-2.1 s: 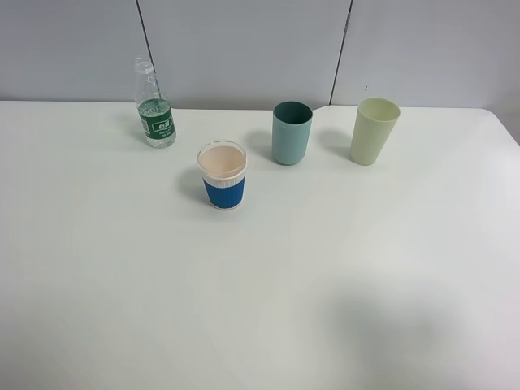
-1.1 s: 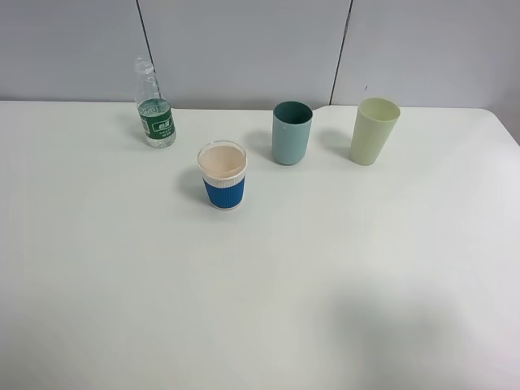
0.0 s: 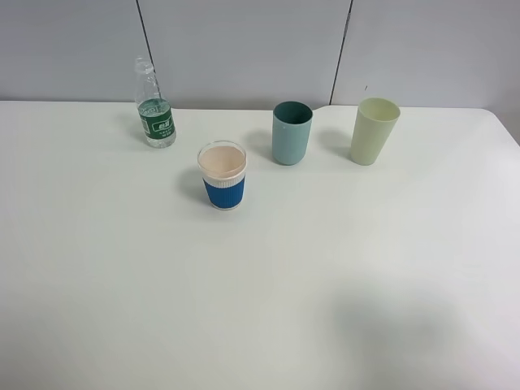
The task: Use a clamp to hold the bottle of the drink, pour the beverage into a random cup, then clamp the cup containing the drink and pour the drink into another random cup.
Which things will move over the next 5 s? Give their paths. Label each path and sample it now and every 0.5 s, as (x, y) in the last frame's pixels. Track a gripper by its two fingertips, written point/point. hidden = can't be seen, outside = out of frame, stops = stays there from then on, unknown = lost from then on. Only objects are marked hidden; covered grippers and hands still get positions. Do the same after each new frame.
left gripper: outside outside outside outside (31, 167)/(0, 142) (75, 178)/(8, 150) (103, 169)/(38, 140) (124, 170)/(65, 145) (142, 171)/(86, 150) (155, 155)/(103, 133) (171, 142)/(123, 121)

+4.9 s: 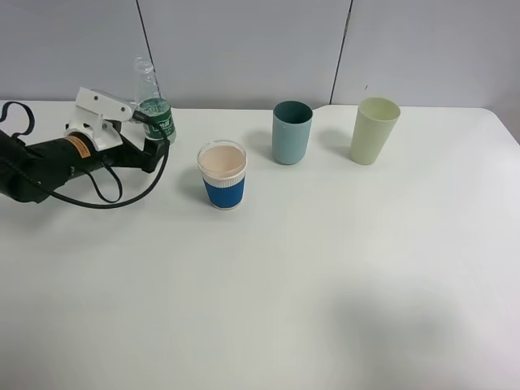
clear bottle with green label: (154, 107) (154, 107) (154, 107) (154, 107) (142, 99) (119, 90) (100, 87) (116, 95) (132, 104) (143, 105) (155, 104)
left gripper: (167, 145)/(119, 124) (183, 130)/(136, 113) (185, 123)/(141, 109) (177, 125)/(144, 115) (166, 116)/(135, 107) (149, 109)/(114, 101) (133, 113)/(93, 99) (140, 121)/(107, 90) (147, 130)/(120, 80) (151, 130)/(135, 80) (154, 128)/(151, 81)

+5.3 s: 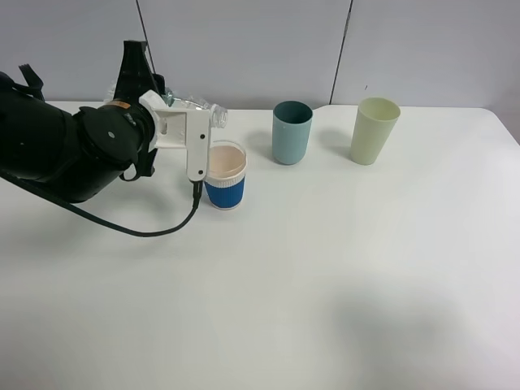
clear bottle with green label: (161, 104) (158, 103) (154, 102) (150, 99) (147, 97) (143, 94) (138, 91) (137, 90) (134, 89) (136, 85) (146, 76)
left gripper: (156, 127)/(159, 81) (152, 125)/(158, 81) (147, 124)/(154, 80) (143, 122)/(152, 78) (140, 120)/(150, 77) (134, 117)/(147, 74) (129, 114)/(143, 72) (127, 112)/(144, 71) (125, 111)/(145, 72) (125, 106)/(149, 69) (134, 98)/(160, 64)

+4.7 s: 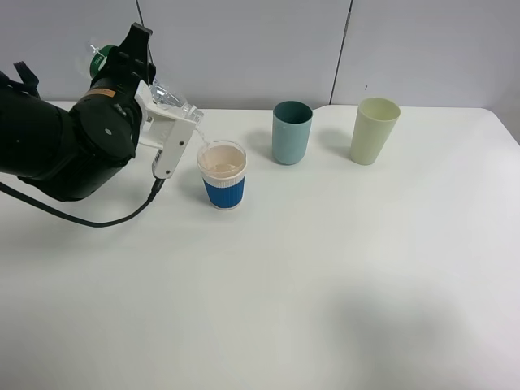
clear bottle with green label: (137, 83) (152, 72) (167, 69) (162, 72) (142, 65) (104, 63) (94, 83) (113, 105) (127, 121) (128, 122) (132, 123)
left gripper: (126, 104)/(150, 67) (139, 95)/(166, 62) (152, 93)/(179, 60) (161, 96)/(160, 55) (159, 91)/(125, 60) (131, 89)/(89, 77) (123, 109)/(83, 99) (136, 129)/(102, 117) (149, 145)/(115, 131) (150, 145)/(115, 131) (154, 137)/(108, 125)

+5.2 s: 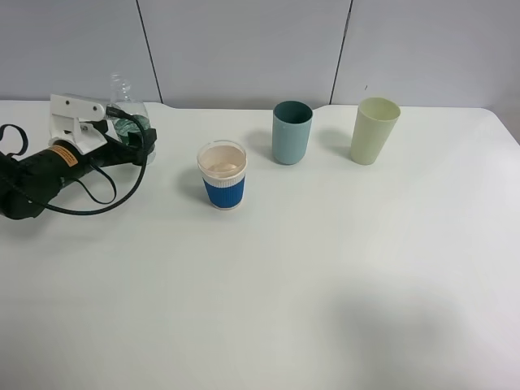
left gripper: (155, 134)/(105, 122) (136, 151)/(80, 141) (71, 94)/(16, 89) outside outside outside outside outside outside outside outside

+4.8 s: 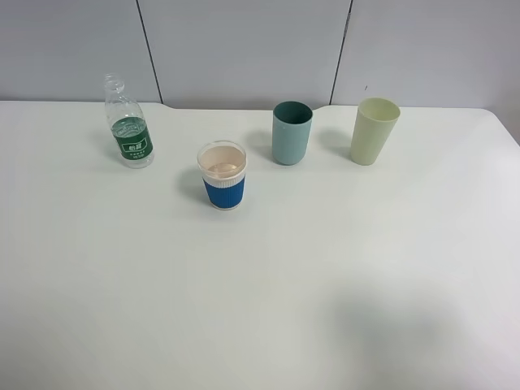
right gripper: outside outside outside outside outside outside outside (474, 109)/(518, 93) (410, 124)/(468, 103) (336, 158)/(397, 126) (289, 195)/(341, 152)

